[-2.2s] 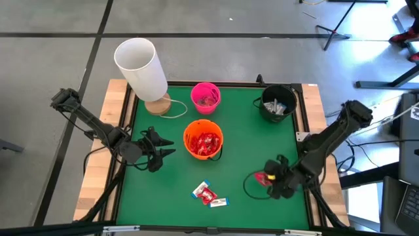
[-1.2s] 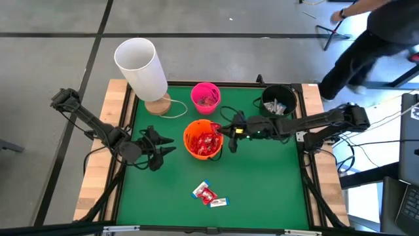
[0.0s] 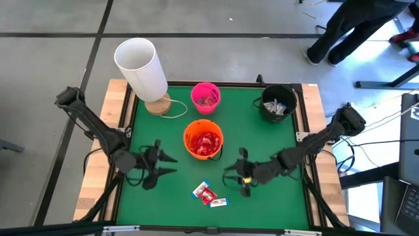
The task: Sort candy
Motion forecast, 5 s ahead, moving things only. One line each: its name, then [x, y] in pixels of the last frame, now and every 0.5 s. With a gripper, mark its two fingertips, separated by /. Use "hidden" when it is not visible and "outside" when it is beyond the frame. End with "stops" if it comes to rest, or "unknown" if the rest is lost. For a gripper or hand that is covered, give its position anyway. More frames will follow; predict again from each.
white and blue candy bar: [219, 203] [219, 203] [219, 203] [219, 203] [219, 203] [220, 202] [220, 201] [229, 185] [238, 160] [252, 121] [268, 101]
robot's left gripper: [177, 161]/[176, 169] [186, 188]/[183, 196] [189, 189]/[187, 197] [191, 187]/[188, 195] stops
robot's right gripper: [224, 176]/[224, 169] [224, 194]/[224, 188] [229, 205]/[228, 199] [225, 205]/[224, 198] [223, 209]/[220, 195] [225, 204]/[224, 196] [227, 203]/[226, 198] [232, 193]/[232, 189] [244, 165]/[245, 160] [253, 122]/[256, 119] [279, 103]/[283, 101]

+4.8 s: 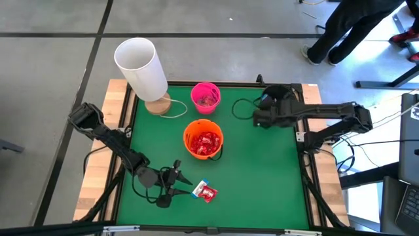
white and blue candy bar: [268, 101] hidden hidden [276, 107] stops
red candy packet: [208, 193] [208, 193] [208, 193] [208, 193] [208, 193] [208, 193] [207, 192] [205, 178] [203, 158] [202, 142] [203, 141]
robot's right gripper: [272, 108]/[275, 105] [282, 100]/[286, 97] [278, 106]/[286, 99] [234, 144]/[237, 136] [214, 195]/[213, 186] [207, 197]/[205, 189] [207, 194]/[207, 189] [208, 187]/[208, 187] [204, 148]/[204, 148] [205, 138]/[206, 136] [208, 144]/[210, 137]

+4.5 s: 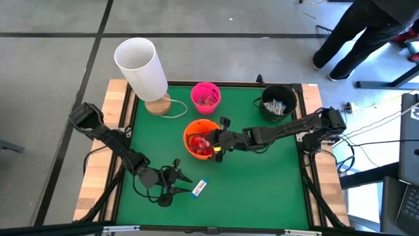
robot's left gripper: [192, 183]/[191, 191] [190, 188]/[188, 196] [197, 201]/[193, 207] [197, 195]/[193, 201] [196, 193]/[195, 195] [194, 198]/[194, 198] [192, 201]/[192, 201] [195, 197]/[192, 201] [195, 196]/[192, 199] [195, 193]/[195, 193] [200, 197]/[200, 197]
robot's right gripper: [205, 138]/[206, 136] [208, 144]/[210, 137] [215, 153]/[216, 146] [215, 153]/[217, 146] [215, 153]/[217, 146] [219, 167]/[219, 160] [219, 178]/[219, 171] stops

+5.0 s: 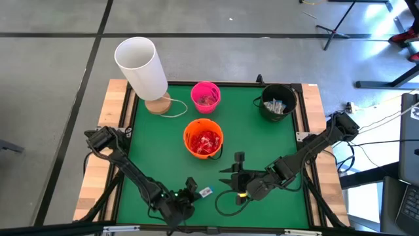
white and blue candy bar: [204, 193] [205, 190] [207, 186] [209, 183] [211, 184] [215, 185] [216, 179] [230, 146] [268, 106] [276, 101] [276, 102]
robot's left gripper: [200, 197]/[200, 197] [204, 193]/[204, 193] [208, 186]/[208, 186] [209, 185]/[209, 185] [212, 186]/[212, 186] [209, 189]/[209, 189] [181, 183]/[182, 187] [171, 167]/[171, 172] [167, 155]/[166, 159] [168, 154]/[167, 158] [164, 148]/[162, 152]
robot's right gripper: [219, 178]/[220, 171] [216, 187]/[216, 181] [212, 193]/[213, 186] [210, 187]/[212, 180] [210, 186]/[212, 182] [211, 185]/[211, 183] [212, 181]/[212, 179] [223, 147]/[224, 145] [264, 104]/[266, 103] [282, 96]/[286, 94] [262, 97]/[267, 91]

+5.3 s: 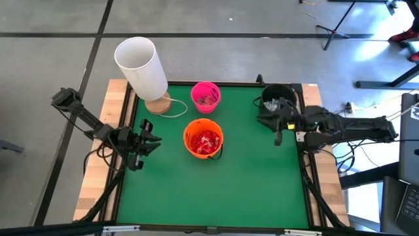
robot's left gripper: [161, 140]/[160, 144] [160, 131]/[160, 135] [164, 134]/[163, 137] [160, 125]/[159, 129] [153, 129]/[153, 131] [159, 135]/[159, 136] [160, 132]/[160, 132] stops
robot's right gripper: [256, 118]/[257, 115] [275, 118]/[275, 117] [264, 129]/[264, 128] [262, 132]/[262, 131] [262, 133]/[262, 132] [261, 134]/[261, 133] [261, 137]/[261, 136] [263, 137]/[263, 136] [268, 134]/[268, 134] [267, 132]/[267, 132] [264, 136]/[264, 136]

